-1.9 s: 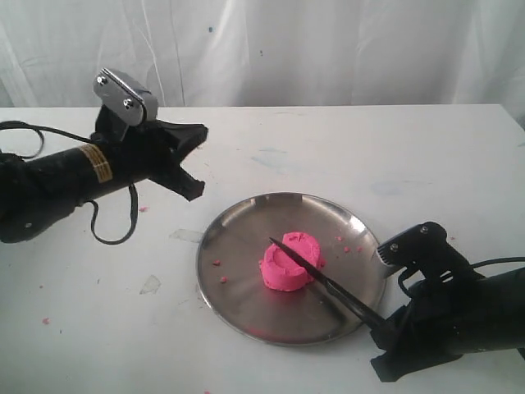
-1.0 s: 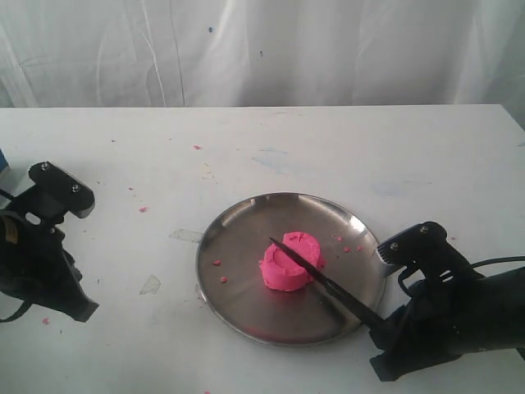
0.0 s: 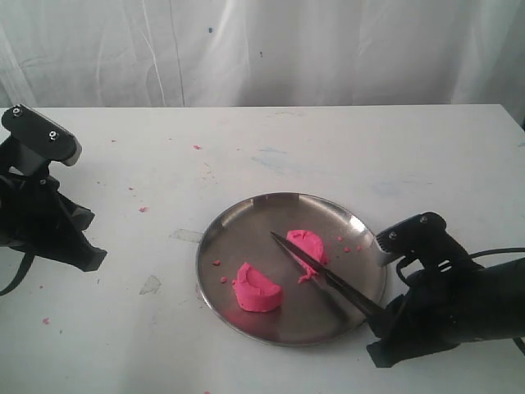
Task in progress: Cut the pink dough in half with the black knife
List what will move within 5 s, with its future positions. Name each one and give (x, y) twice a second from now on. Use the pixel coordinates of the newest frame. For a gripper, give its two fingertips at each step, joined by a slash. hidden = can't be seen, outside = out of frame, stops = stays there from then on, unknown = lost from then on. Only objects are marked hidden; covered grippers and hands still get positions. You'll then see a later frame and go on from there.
black knife: (336, 282) (306, 257) (325, 234) (367, 219) (369, 229) (351, 236) (356, 248) stops
pink dough half: (306, 250) (322, 240) (329, 236) (329, 237) (329, 239) stops
right gripper: (371, 326)/(386, 310) (342, 301)/(356, 286) (348, 286)/(364, 266) (371, 280)/(391, 254) (367, 282)/(391, 256) (354, 285)/(378, 259) (353, 289)/(377, 261) (380, 232)/(401, 206) (445, 206)/(485, 179) outside outside

